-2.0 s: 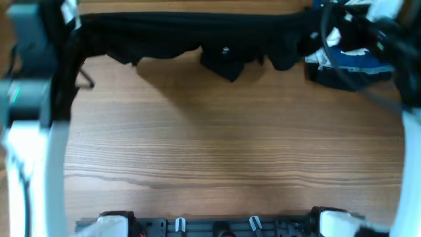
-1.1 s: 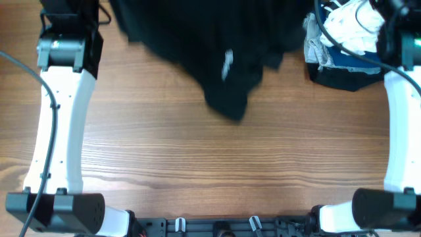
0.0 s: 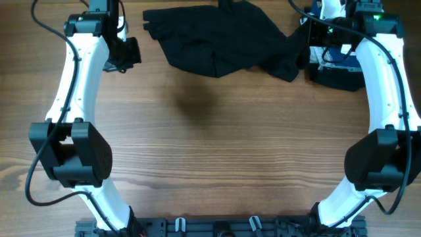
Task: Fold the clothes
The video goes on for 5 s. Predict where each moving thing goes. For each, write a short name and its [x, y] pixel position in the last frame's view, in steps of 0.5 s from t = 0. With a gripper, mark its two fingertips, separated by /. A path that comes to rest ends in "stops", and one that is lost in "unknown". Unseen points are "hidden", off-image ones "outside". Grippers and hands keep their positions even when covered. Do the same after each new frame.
black T-shirt: [224, 40] [224, 40] [224, 40] [224, 40] [224, 40] [224, 42] [218, 50] [210, 66] [207, 79] [205, 89] [205, 92]
robot's left gripper: [132, 63]/[132, 63] [187, 46]/[201, 48] [199, 59]/[212, 60] [204, 54]/[217, 55] [208, 54]/[212, 54] [205, 58]/[205, 58] [147, 70]/[147, 70] [120, 104]/[120, 104] [123, 140]/[123, 140] [129, 152]/[129, 152] [125, 120]/[125, 120]
robot's right gripper: [296, 33]/[297, 33] [295, 43]/[295, 43] [296, 43]/[296, 43] [296, 43]/[296, 43] [297, 43]/[297, 43] [298, 43]/[299, 43] [298, 64]/[298, 64] [282, 91]/[283, 91] [294, 134]/[294, 134] [289, 105]/[289, 105] [280, 83]/[280, 83]

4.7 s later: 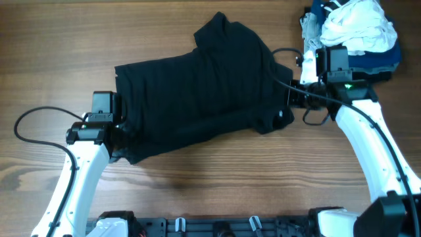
robot's left gripper: [128, 144]/[129, 144] [127, 114]/[127, 114] [126, 116]/[137, 105] [105, 82]/[133, 65] [106, 72]/[133, 62] [110, 74]/[130, 69] [114, 73]/[129, 70] [126, 71]/[126, 71] [110, 74]/[111, 74] [109, 79]/[110, 79] [111, 80]/[111, 80]
robot's right gripper: [286, 95]/[286, 95] [279, 78]/[279, 78] [270, 73]/[279, 73] [264, 43]/[294, 39] [262, 33]/[293, 23] [260, 33]/[289, 24] [252, 20]/[277, 10] [250, 13]/[274, 6] outside [225, 15]/[249, 10] [225, 28]/[245, 22]

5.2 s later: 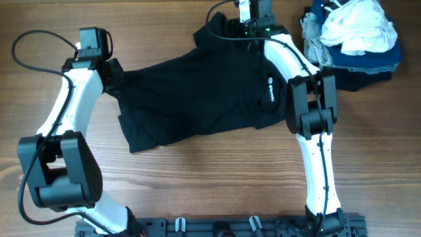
black T-shirt: [207, 92] [207, 92] [207, 94] [205, 100] [205, 102] [205, 102] [205, 102] [205, 101] [202, 93] [202, 91] [208, 99]
robot's left gripper: [111, 80]/[111, 80] [111, 80]/[111, 80] [111, 81]/[111, 81] [111, 82]/[111, 82] [110, 84]/[111, 84] [110, 84]/[111, 84] [110, 84]/[111, 84] [110, 83]/[110, 83] [100, 63]/[101, 63] [98, 83]/[98, 82] [114, 111]/[114, 111]
robot's right gripper: [225, 26]/[244, 21] [233, 27]/[236, 26] [250, 22]/[250, 22] [264, 44]/[264, 44] [263, 71]/[268, 71] [258, 50]/[278, 48] [255, 56]/[272, 55] [260, 50]/[260, 50] [263, 21]/[263, 21] [268, 44]/[268, 44] [274, 80]/[276, 80]

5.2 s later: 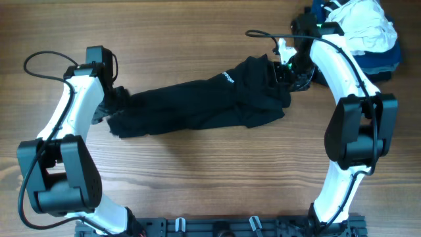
black T-shirt: [210, 103] [210, 103] [209, 103] [196, 102] [199, 101] [209, 99] [210, 98] [210, 98] [216, 97] [235, 93] [219, 97]
robot's left gripper: [104, 119]/[129, 110] [103, 117]/[133, 107] [117, 120]/[142, 113] [126, 117]/[126, 117] [120, 98]/[121, 98] [169, 83]/[170, 83] [167, 87]/[197, 84] [131, 69]/[164, 62] [99, 79]/[134, 68] [85, 82]/[120, 68] [66, 88]/[99, 71]
robot's right gripper: [263, 89]/[286, 90] [260, 80]/[285, 80] [260, 78]/[284, 78] [262, 77]/[281, 78] [262, 78]/[281, 79] [262, 78]/[281, 80] [257, 77]/[280, 78] [247, 93]/[266, 97] [257, 95]/[258, 95] [278, 77]/[279, 77] [213, 92]/[213, 92]

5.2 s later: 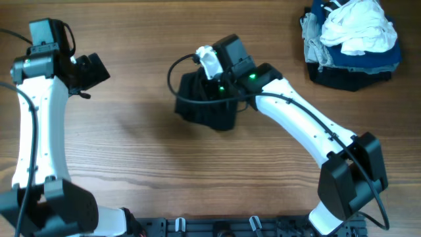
black T-shirt: [209, 99] [197, 100] [197, 97] [197, 97] [197, 97] [195, 100] [196, 99] [197, 97] [196, 98] [230, 88] [230, 90]
robot's left gripper: [69, 90]/[102, 74] [73, 89]/[104, 73] [79, 85]/[110, 70] [102, 75]/[132, 69] [89, 77]/[120, 69] [83, 78]/[115, 69] [85, 80]/[116, 70] [85, 80]/[116, 70] [85, 80]/[116, 70] [86, 81]/[116, 71] [77, 78]/[106, 64]
robot's right gripper: [196, 88]/[196, 88] [166, 100]/[188, 83] [203, 80]/[233, 70] [212, 92]/[223, 90] [198, 89]/[215, 85] [189, 97]/[190, 96] [185, 102]/[203, 92] [203, 92]/[210, 89] [210, 103]/[212, 103] [251, 88]/[259, 87] [224, 71]/[244, 67]

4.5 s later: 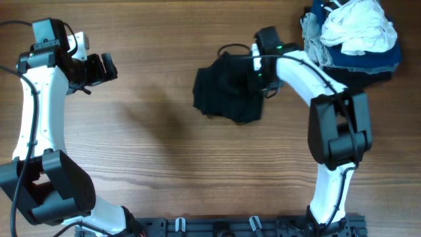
black T-shirt: [230, 88] [230, 90] [229, 90] [229, 84] [230, 84] [253, 91] [278, 45] [357, 23] [399, 8] [379, 10] [362, 13]
robot's left gripper: [86, 81]/[116, 71] [77, 78]/[106, 64] [51, 90]/[78, 70] [52, 92]/[79, 72] [53, 94]/[80, 74] stops
robot's right gripper: [251, 88]/[259, 87] [224, 71]/[244, 67] [197, 87]/[222, 85] [197, 80]/[219, 79] [211, 84]/[217, 83] [237, 89]/[238, 89] [299, 35]/[300, 35] outside outside outside [322, 23]/[351, 10]

